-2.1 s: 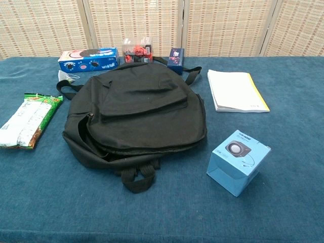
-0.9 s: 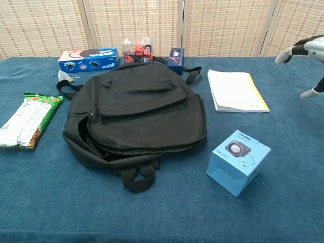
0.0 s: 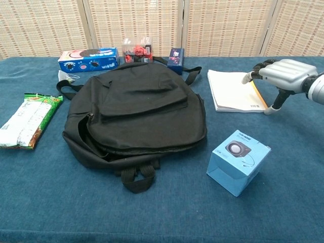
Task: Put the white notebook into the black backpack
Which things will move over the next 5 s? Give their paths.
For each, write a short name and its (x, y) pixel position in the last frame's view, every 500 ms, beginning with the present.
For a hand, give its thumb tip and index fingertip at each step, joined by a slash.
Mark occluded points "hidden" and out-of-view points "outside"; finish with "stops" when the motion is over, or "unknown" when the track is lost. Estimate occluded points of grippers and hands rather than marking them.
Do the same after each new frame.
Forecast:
white notebook: (236, 91) (236, 91) (236, 91) (232, 89) (227, 85) (222, 80) (218, 77) (216, 75) (221, 70) (247, 54) (277, 37)
right hand: (265, 112)/(244, 83) (265, 114)/(245, 87) (264, 114)/(244, 90) (259, 112)/(241, 93) (249, 101)/(237, 91) (240, 89)/(232, 84) (236, 84)/(231, 79) (234, 80)/(233, 75) (241, 67)/(241, 63) (270, 31)/(270, 26) outside

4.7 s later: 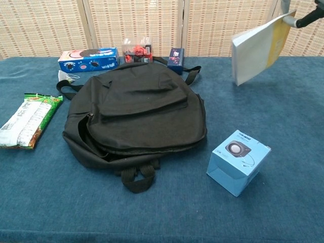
white notebook: (260, 49) (288, 29) (291, 29) (295, 30) (298, 33) (301, 34) (301, 32) (283, 23) (201, 19) (171, 8) (142, 36)
black backpack: (136, 116) (136, 116) (136, 116) (136, 117) (136, 117) (136, 116) (136, 116) (135, 114) (135, 105) (134, 103) (133, 102)
left hand: outside (45, 110)/(74, 80) (72, 130)/(104, 99) (96, 147)/(130, 116) (106, 145)/(133, 120) (115, 136)/(127, 119) (119, 125)/(119, 119) (108, 95)/(107, 79) (99, 75)/(96, 62) (95, 70)/(93, 57) (92, 67)/(89, 54)

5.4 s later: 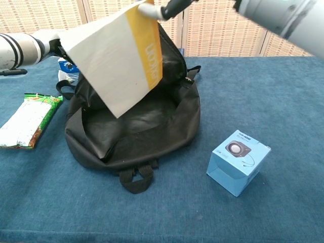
white notebook: (118, 58) (115, 91) (126, 119) (128, 115) (122, 115) (121, 115) (124, 114) hidden hidden hidden hidden
black backpack: (133, 102) (131, 101) (130, 100) (130, 100) (129, 100) (129, 101) (130, 106) (130, 112) (130, 116) stops
left hand: (90, 65)/(85, 52) (88, 64)/(84, 52) (83, 64)/(79, 52) (85, 64)/(81, 52) (85, 65)/(81, 52) (85, 69)/(82, 55) (88, 79)/(89, 64) (54, 81)/(61, 62) (20, 80)/(30, 58) outside outside
right hand: (140, 8)/(138, 2) (126, 58)/(125, 52) (154, 102)/(151, 98) (156, 105)/(153, 101) (150, 108)/(147, 103) (157, 111)/(136, 89) (189, 99)/(143, 44) (251, 82)/(219, 38) (302, 72)/(285, 45) outside outside

